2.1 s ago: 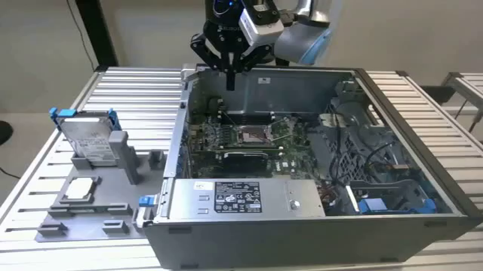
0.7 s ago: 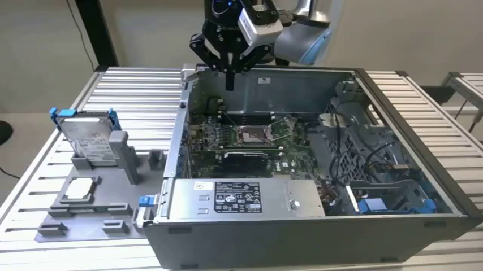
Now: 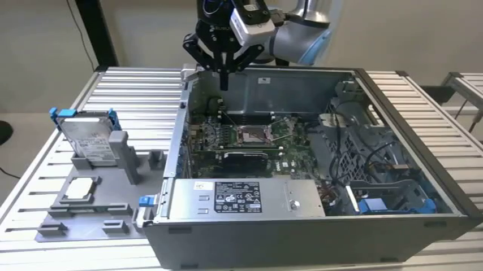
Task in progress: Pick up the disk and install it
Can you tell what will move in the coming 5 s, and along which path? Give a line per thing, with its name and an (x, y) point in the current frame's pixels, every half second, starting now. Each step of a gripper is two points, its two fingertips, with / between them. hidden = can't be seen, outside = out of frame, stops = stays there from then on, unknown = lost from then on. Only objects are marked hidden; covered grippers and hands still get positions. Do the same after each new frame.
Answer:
gripper: (226, 86)/(226, 86) (218, 86)/(218, 86) (209, 86)/(209, 86) (201, 86)/(201, 86) (194, 87)/(194, 87) (186, 87)/(186, 87) (177, 87)/(177, 87) (168, 87)/(168, 87) (161, 87)/(161, 87) (157, 86)/(157, 86) (150, 86)/(150, 86)

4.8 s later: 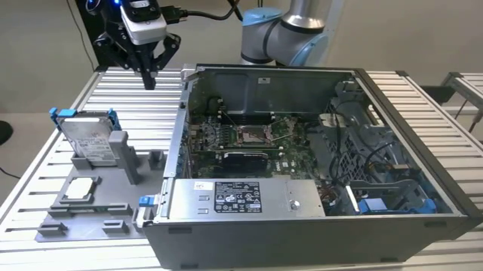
gripper: (152, 86)/(152, 86) (146, 86)/(146, 86) (138, 86)/(138, 86) (129, 87)/(129, 87) (119, 87)/(119, 87) (110, 87)/(110, 87) (102, 87)/(102, 87) (94, 87)/(94, 87) (88, 88)/(88, 88) (81, 88)/(81, 88) (74, 88)/(74, 88)

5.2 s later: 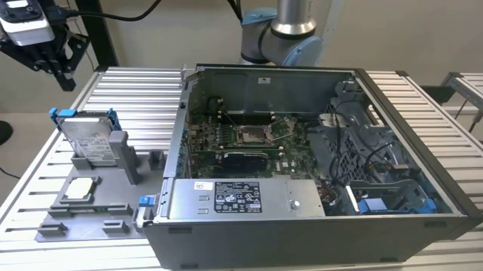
gripper: (71, 88)/(71, 88) (64, 88)/(64, 88) (58, 90)/(58, 90) (55, 90)/(55, 90) stops

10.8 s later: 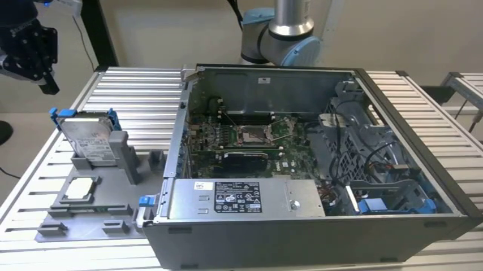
gripper: (52, 92)/(52, 92) (52, 92)/(52, 92) (54, 92)/(54, 92) (55, 92)/(55, 92) (55, 92)/(55, 92) (60, 73)/(41, 102) (60, 73)/(41, 102) (60, 73)/(41, 102) (61, 73)/(41, 103) (63, 77)/(44, 107) (65, 81)/(47, 111)

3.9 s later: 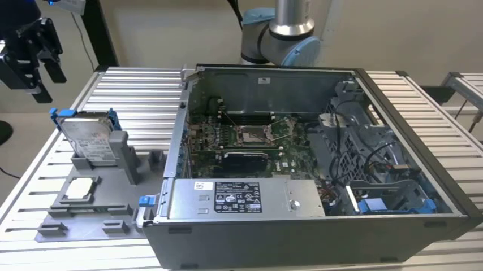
gripper: (60, 73)/(41, 102) (63, 77)/(44, 106) (65, 81)/(47, 110) (66, 85)/(48, 114) (67, 88)/(48, 117) (68, 92)/(50, 121) (70, 96)/(52, 125) (72, 100)/(55, 129) (74, 104)/(57, 133) (76, 107)/(59, 136) (78, 109)/(63, 138)

